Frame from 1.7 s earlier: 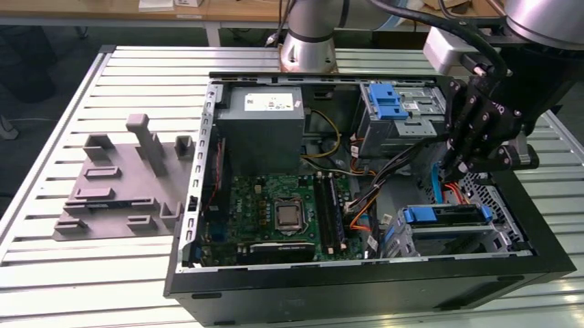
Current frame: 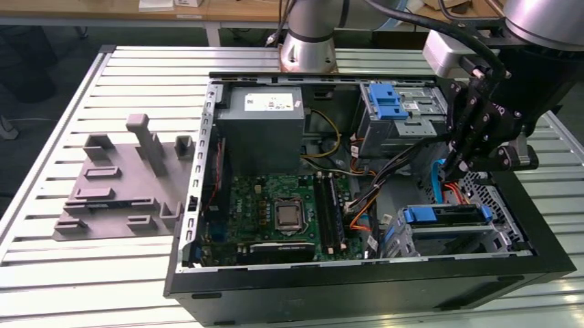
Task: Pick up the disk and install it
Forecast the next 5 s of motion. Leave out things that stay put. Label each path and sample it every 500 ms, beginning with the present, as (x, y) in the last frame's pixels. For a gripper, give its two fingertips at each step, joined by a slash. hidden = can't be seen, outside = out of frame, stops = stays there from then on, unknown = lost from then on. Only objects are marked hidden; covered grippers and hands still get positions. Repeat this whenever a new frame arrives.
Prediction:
black robot gripper: (441, 171)/(444, 179) (440, 169)/(444, 176) (439, 168)/(443, 175) (439, 169)/(443, 176) (440, 176)/(443, 183) (440, 182)/(443, 188) (440, 185)/(443, 192) (440, 188)/(443, 194) stops

